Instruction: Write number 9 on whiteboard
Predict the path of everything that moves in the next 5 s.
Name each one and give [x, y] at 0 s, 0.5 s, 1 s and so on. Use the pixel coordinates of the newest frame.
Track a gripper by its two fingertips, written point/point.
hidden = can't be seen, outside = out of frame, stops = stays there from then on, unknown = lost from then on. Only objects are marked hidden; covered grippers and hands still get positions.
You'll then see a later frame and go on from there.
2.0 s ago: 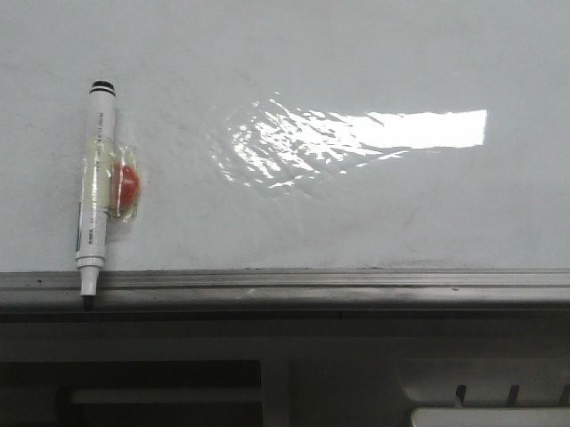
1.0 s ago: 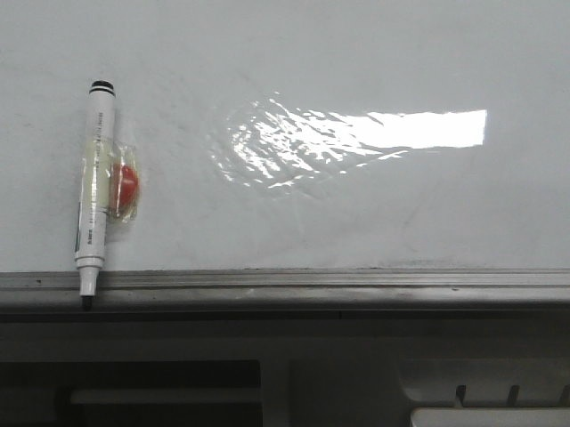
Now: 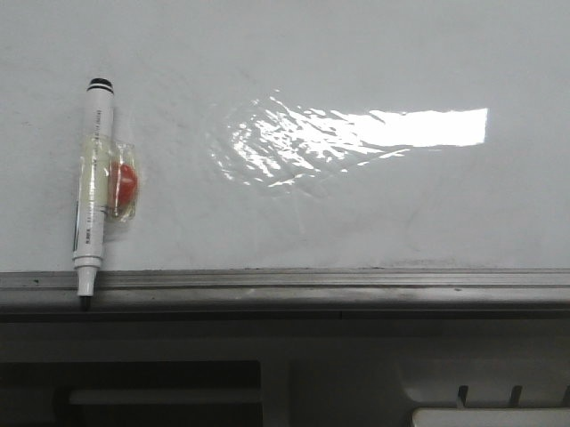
white marker with taped red magnet: [96, 189] [96, 189] [96, 189] [96, 189] [96, 189] [96, 189] [103, 187] [122, 174] [165, 141] [208, 107] [225, 91]
left gripper: outside outside outside outside [50, 157]/[27, 160] [102, 202]/[77, 202] [125, 225]/[101, 222] [132, 218]/[109, 214] [163, 196]/[137, 189] [193, 173]/[165, 165] [125, 93]/[99, 87]
right gripper: outside outside outside outside outside outside outside outside outside [210, 53]/[290, 57] [239, 46]/[294, 50]

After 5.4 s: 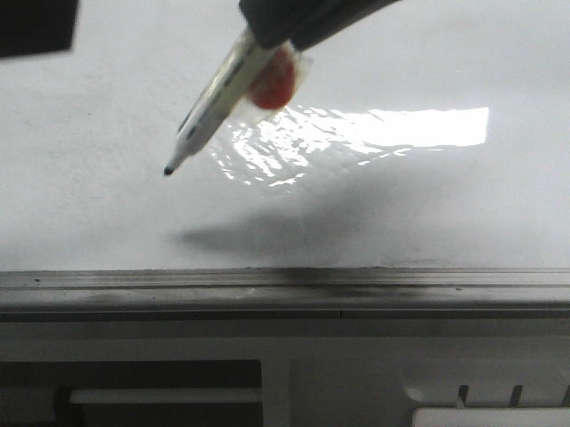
white marker with taped red magnet: [239, 78] [270, 46] [301, 15] [282, 40] [230, 104] [188, 126] [153, 121] [94, 128] [78, 140] [80, 144] [82, 144]
left gripper: [70, 28]/[46, 25] outside outside outside [94, 110]/[64, 76] [107, 125]/[79, 99] [130, 150]/[103, 138] [110, 172]/[84, 173] [99, 181]/[72, 184] [102, 167]/[67, 178] [101, 131]/[51, 156]
right gripper: [262, 40]/[297, 44] outside outside outside [231, 61]/[279, 76] [204, 56]/[276, 79] [161, 48]/[272, 83] [134, 43]/[272, 87] [144, 59]/[279, 100] [149, 67]/[280, 105] [147, 58]/[274, 97]

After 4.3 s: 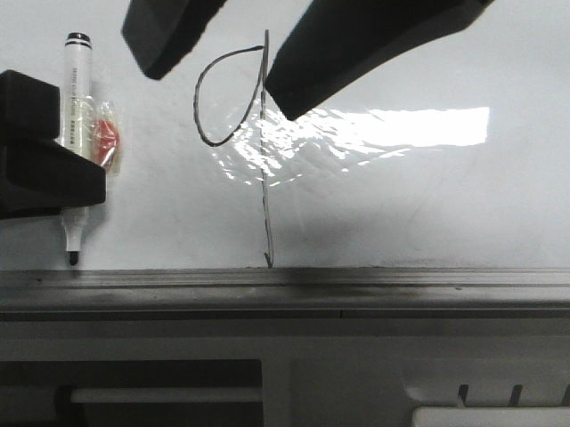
left gripper: [102, 185]/[76, 189] [101, 140]/[55, 161] outside outside outside outside outside outside outside outside outside
right gripper: [151, 71]/[283, 109] [148, 60]/[276, 99] outside outside outside outside outside outside outside outside outside

